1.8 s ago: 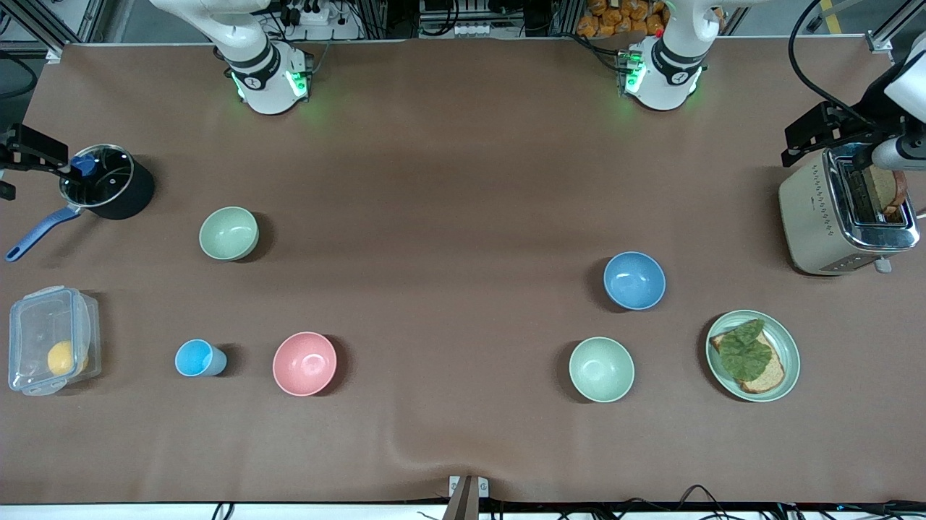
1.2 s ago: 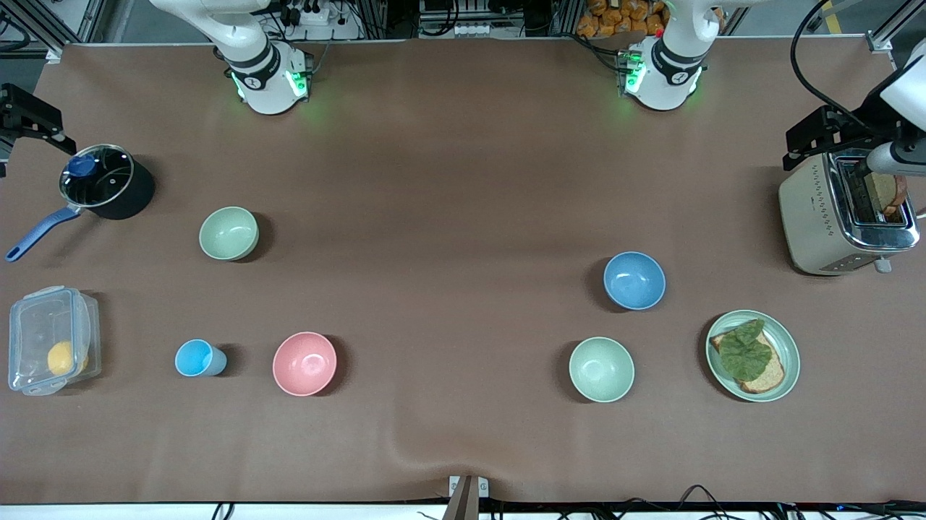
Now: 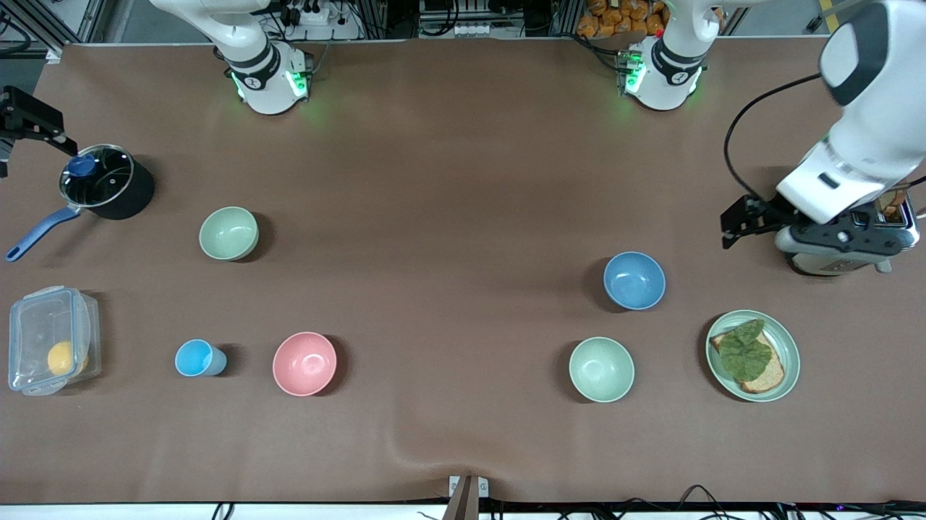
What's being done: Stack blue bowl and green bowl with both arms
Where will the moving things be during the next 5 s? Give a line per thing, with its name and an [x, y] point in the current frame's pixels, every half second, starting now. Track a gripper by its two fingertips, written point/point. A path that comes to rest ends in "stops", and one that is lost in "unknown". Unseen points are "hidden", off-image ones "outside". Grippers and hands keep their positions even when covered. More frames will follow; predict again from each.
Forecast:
green bowl: [229, 233] [229, 233] [229, 233] [229, 233] [229, 233] [229, 233] [229, 233] [229, 233] [235, 237] [248, 238] [314, 242]
robot's left gripper: [727, 244]/[784, 253] [684, 255]/[733, 264] [671, 244]/[715, 251] [663, 246]/[704, 252] [667, 262]/[708, 266] [672, 269]/[713, 271] [653, 278]/[692, 278] [643, 279]/[680, 279] [649, 283]/[669, 283] [655, 284]/[661, 284] [669, 292]/[672, 292]
robot's right gripper: [10, 171]/[74, 152] [19, 175]/[82, 160] [54, 239]/[110, 228] [84, 258]/[130, 250] [134, 252]/[173, 254] [170, 255]/[206, 256] [178, 253]/[212, 247] [193, 246]/[214, 242] [209, 242]/[210, 241] [222, 242]/[223, 242] [289, 241]/[290, 241]

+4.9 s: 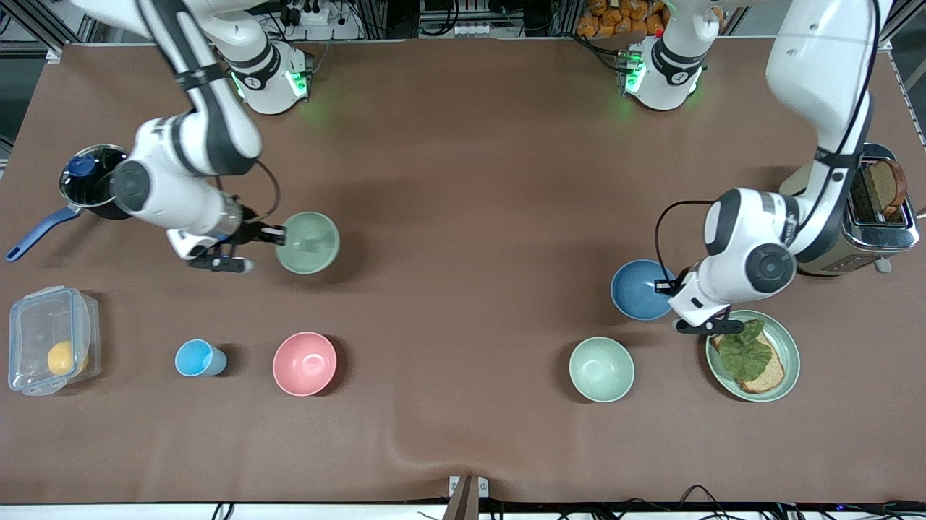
green bowl: [307, 243] [370, 236] [433, 230] [440, 229] stops
blue bowl: [642, 289] [641, 269] [599, 244] [573, 234] [548, 224] [523, 214] [493, 208] [466, 204] [452, 208] [447, 212] [441, 217]
robot's left gripper: [667, 291]/[670, 291] [664, 271]/[667, 271] [623, 244]/[625, 244] [584, 222]/[587, 221] [582, 220]/[585, 219] [550, 211]/[553, 211] [519, 207]/[522, 207] [491, 203]/[493, 203] [476, 213]/[478, 213] [469, 219]/[472, 219] [466, 218]/[468, 218]
robot's right gripper: [280, 241]/[281, 241] [345, 229]/[346, 230] [411, 220]/[412, 221] [425, 217]/[426, 218] [417, 210]/[428, 217] [383, 215]/[409, 241] [392, 219]/[406, 254] [395, 227]/[402, 262] [406, 230]/[410, 266] [414, 230]/[417, 265] [413, 230]/[417, 265]

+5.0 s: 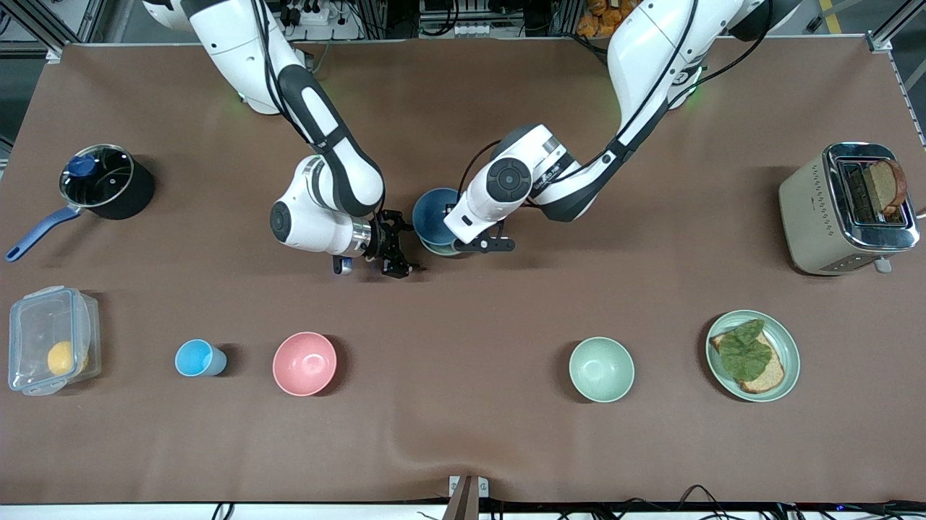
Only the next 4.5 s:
robot's left gripper: [466, 218]/[468, 218] [458, 221]/[474, 222] [451, 227]/[489, 228] [490, 240]/[532, 237] [549, 234]/[597, 231] [604, 237]/[657, 235] [686, 246]/[744, 247] [743, 238]/[805, 235] [783, 185]/[850, 183] [796, 143]/[866, 141]
robot's right gripper: [413, 230]/[417, 265] [413, 230]/[417, 265] [412, 231]/[417, 265] [392, 229]/[403, 262] [337, 221]/[355, 252] [259, 206]/[285, 232] [200, 198]/[233, 218] [120, 184]/[164, 200] [84, 181]/[132, 195] [64, 203]/[119, 209]

